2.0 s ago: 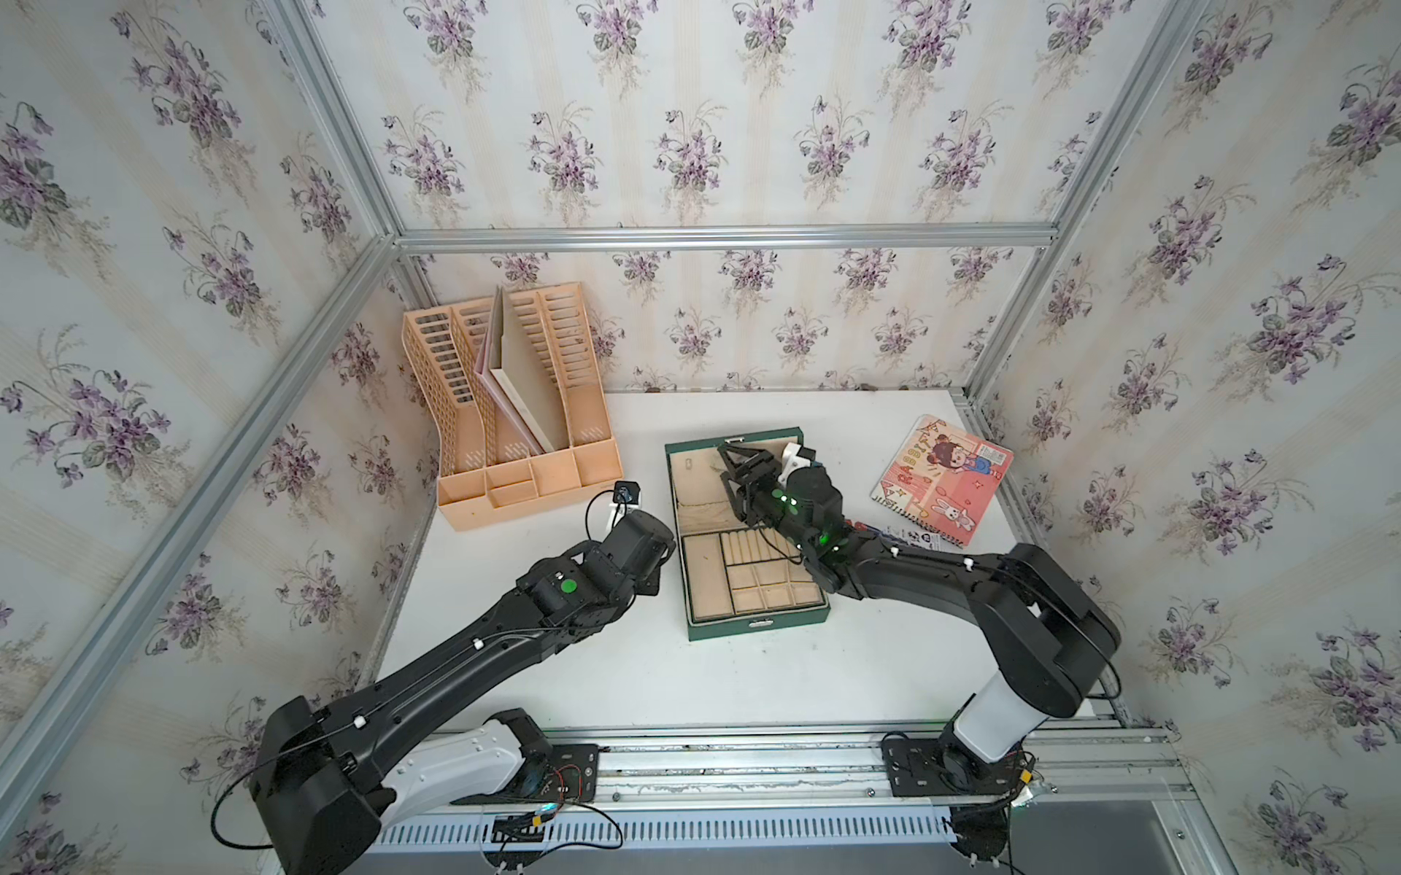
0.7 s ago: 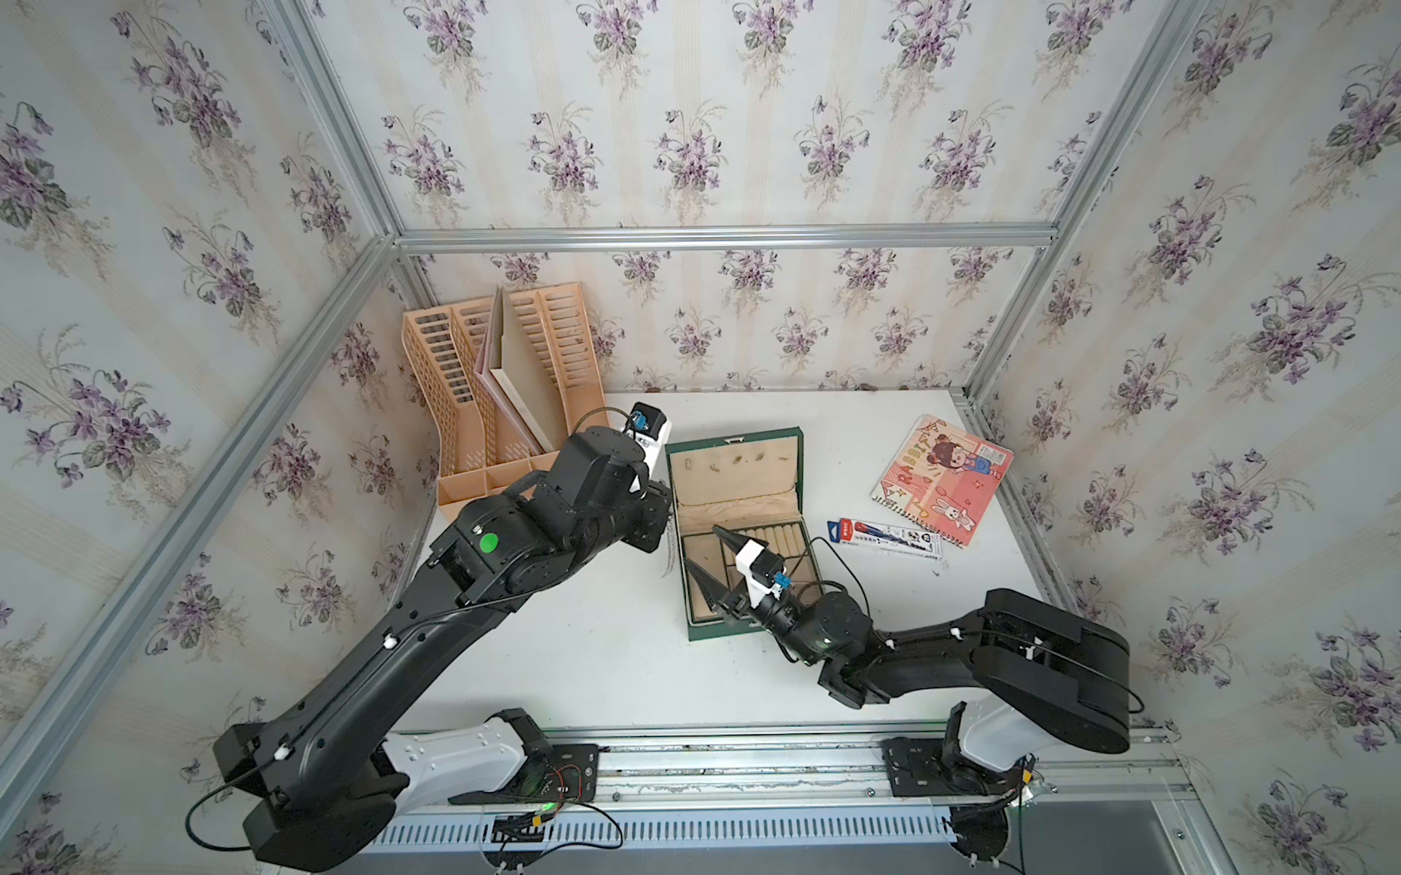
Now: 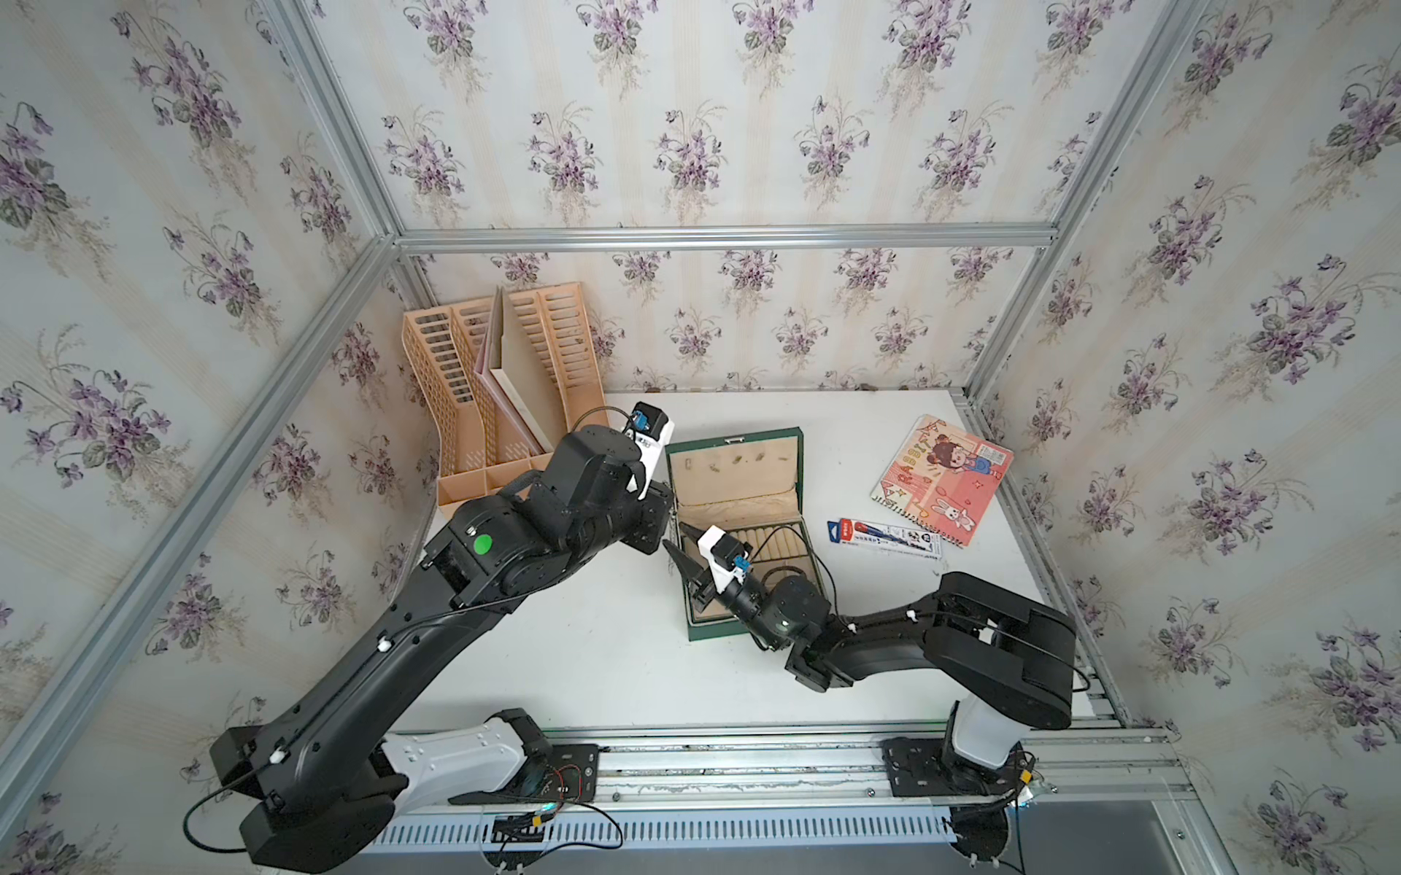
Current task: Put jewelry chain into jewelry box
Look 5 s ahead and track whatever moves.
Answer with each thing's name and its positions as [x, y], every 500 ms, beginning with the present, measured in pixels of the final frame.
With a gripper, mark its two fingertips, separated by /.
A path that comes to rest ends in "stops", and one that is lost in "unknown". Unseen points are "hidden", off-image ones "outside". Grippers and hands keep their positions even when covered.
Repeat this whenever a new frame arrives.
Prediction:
thin jewelry chain: [670, 538] [672, 535] [676, 530] [697, 501] [706, 470] [712, 460] [714, 454] [714, 451] [712, 460] stops
robot's left gripper: [663, 489]/[665, 490] [663, 489]/[664, 490] [663, 492]/[664, 493] [654, 477]/[656, 478] [672, 464]/[674, 464] [685, 445]/[687, 445] [685, 436]/[687, 435] [685, 431]/[687, 431] [679, 441]/[681, 440] [673, 453]/[675, 453] [672, 458]/[674, 458]
robot's right gripper: [664, 542]/[679, 526] [665, 534]/[673, 526] [678, 534]/[681, 532] [715, 511]/[718, 509] [725, 473]/[728, 471] [726, 456]/[728, 455] [725, 449]/[727, 447] [727, 441]/[729, 440] [727, 457]/[730, 455] [725, 461]/[727, 460] [720, 465]/[722, 464]

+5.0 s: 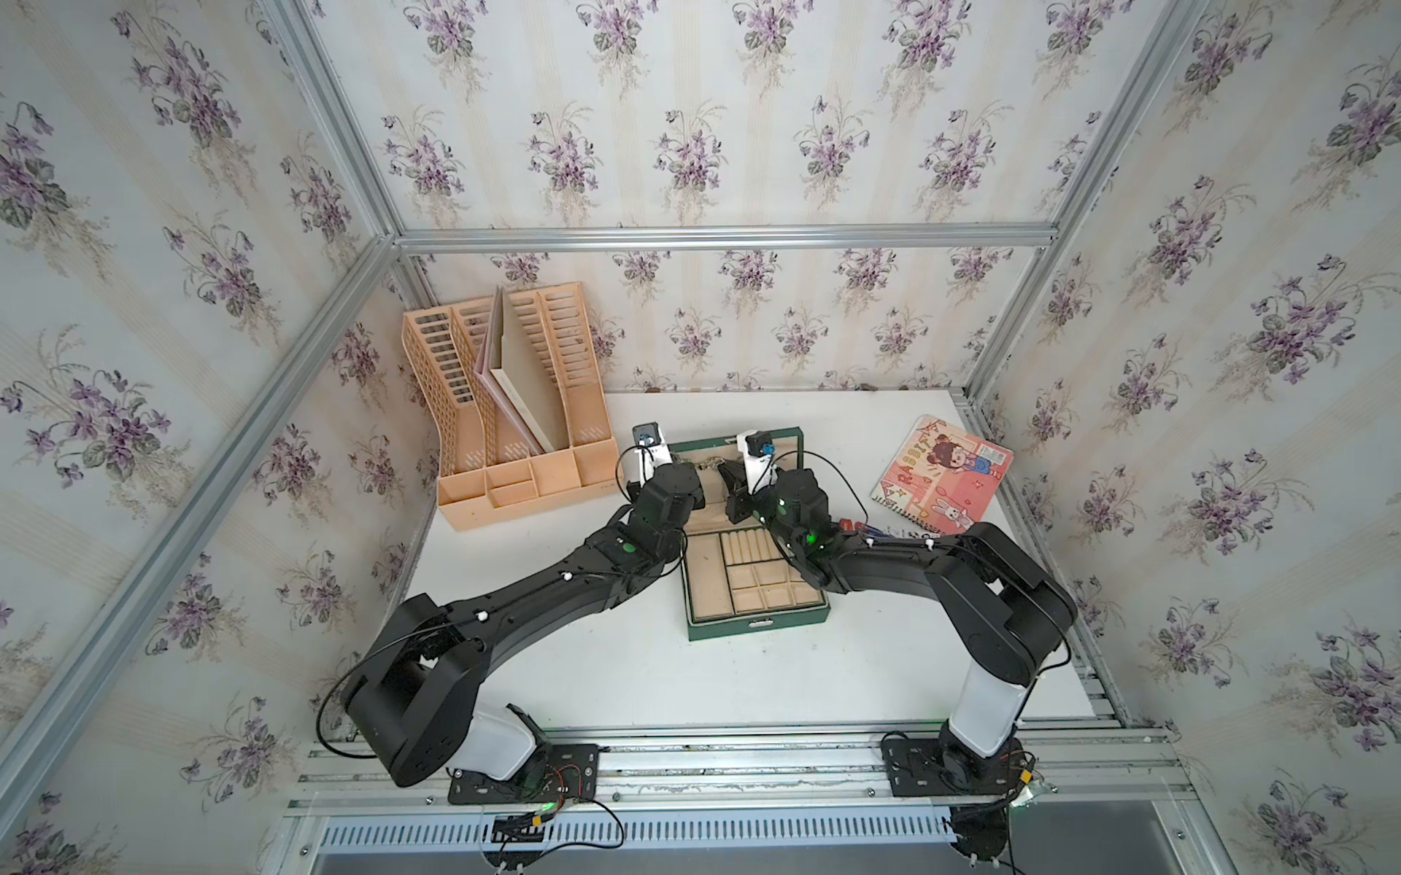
robot's left gripper: [672, 458]/[674, 458] [674, 460]/[676, 460] [673, 462]/[675, 462] [670, 467]/[671, 467] [667, 473]/[669, 473] [674, 490]/[676, 490] [696, 514]/[698, 514] [704, 525]/[706, 524] [712, 518]/[714, 518] [705, 520]/[717, 519] [664, 552]/[683, 551]
robot's right gripper: [720, 465]/[722, 464] [723, 464]/[725, 463] [721, 463]/[726, 462] [721, 473]/[733, 469] [728, 479]/[747, 472] [758, 487]/[781, 482] [780, 501]/[803, 499] [786, 504]/[809, 502] [787, 503]/[810, 501] stops

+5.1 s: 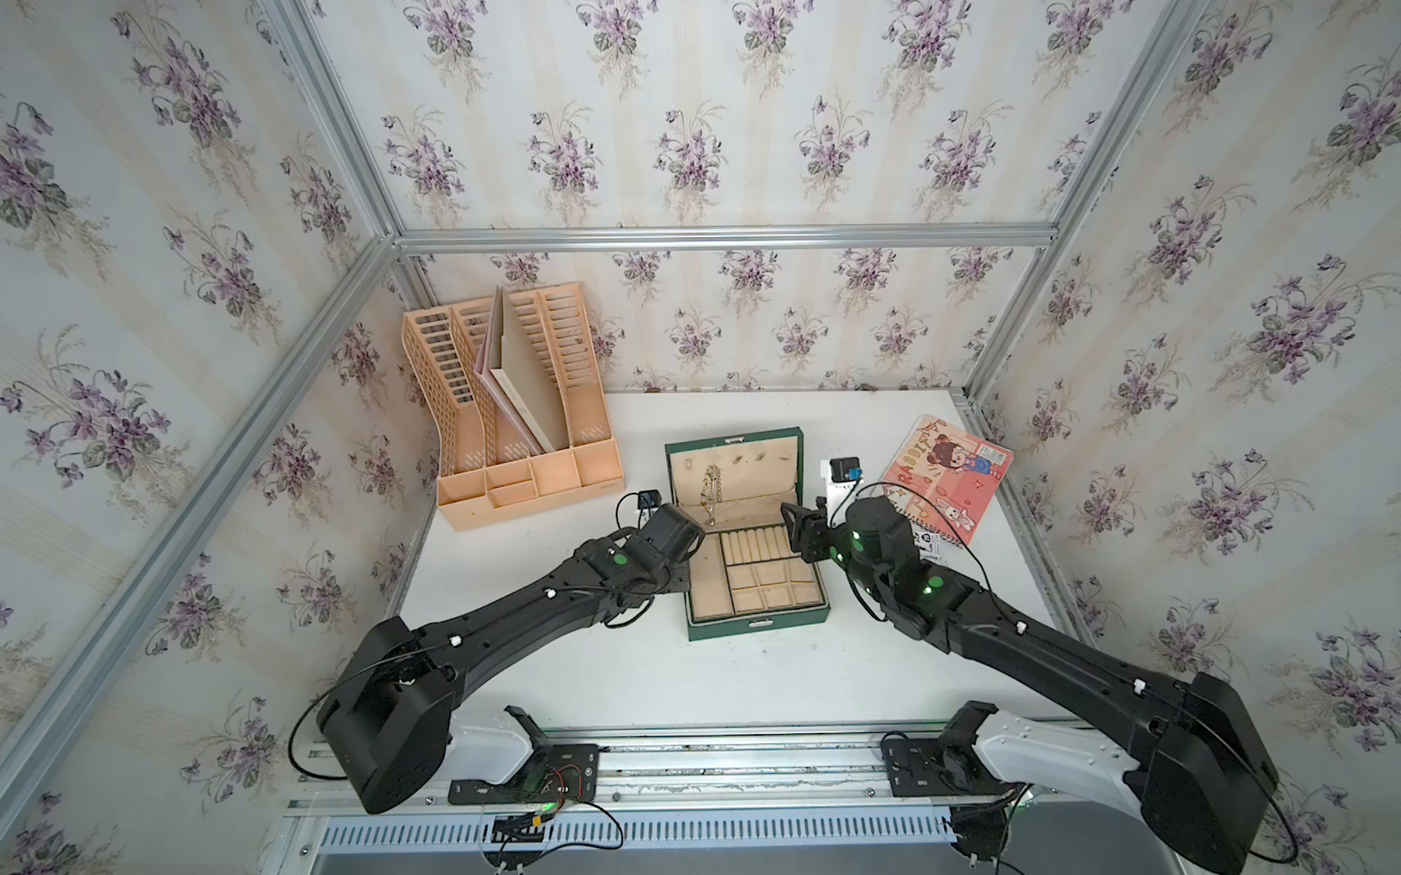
robot's left gripper: [659, 566]/[677, 565] [677, 585]/[695, 584] [672, 588]/[676, 589] stops
robot's right gripper: [783, 506]/[817, 500] [763, 480]/[797, 463] [745, 480]/[769, 448] [716, 494]/[735, 438] [716, 486]/[726, 432] [722, 491]/[728, 441] [720, 483]/[726, 438] [715, 483]/[722, 442] [712, 474]/[718, 445] stops

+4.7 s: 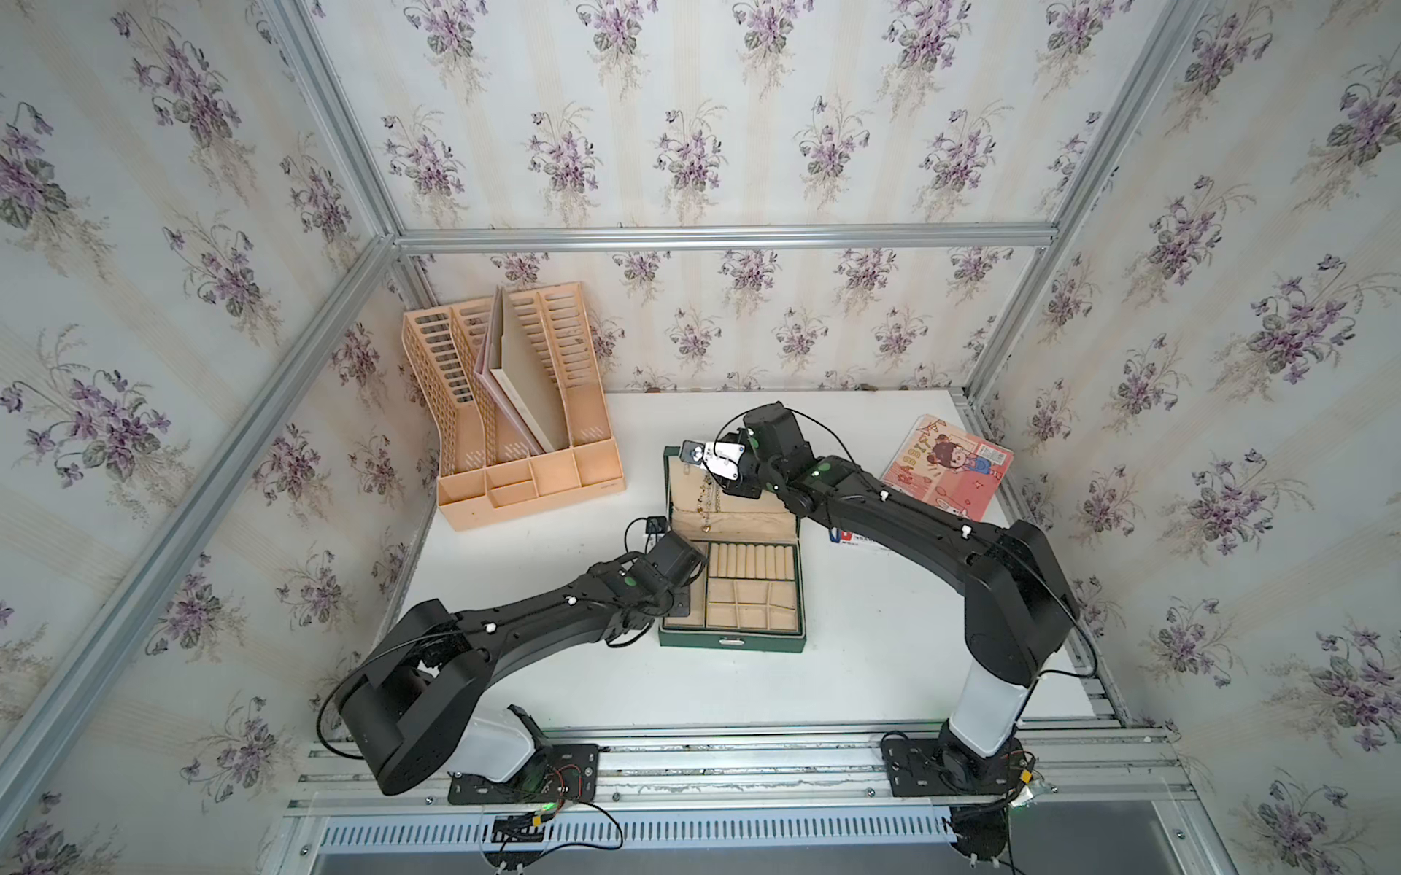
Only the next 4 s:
robot's left gripper: [666, 592]/[671, 592] [665, 592]/[671, 591] [666, 592]/[671, 592] [658, 580]/[679, 580] [581, 550]/[637, 543] [547, 523]/[599, 528] [535, 507]/[584, 515] [528, 513]/[581, 514] [517, 509]/[570, 504]
robot's right gripper: [712, 465]/[717, 445] [712, 465]/[718, 442] [716, 460]/[730, 423] [717, 464]/[745, 410] [764, 462]/[819, 432] [866, 492]/[927, 492] [900, 521]/[958, 529] [901, 498]/[959, 508] [905, 494]/[961, 506]

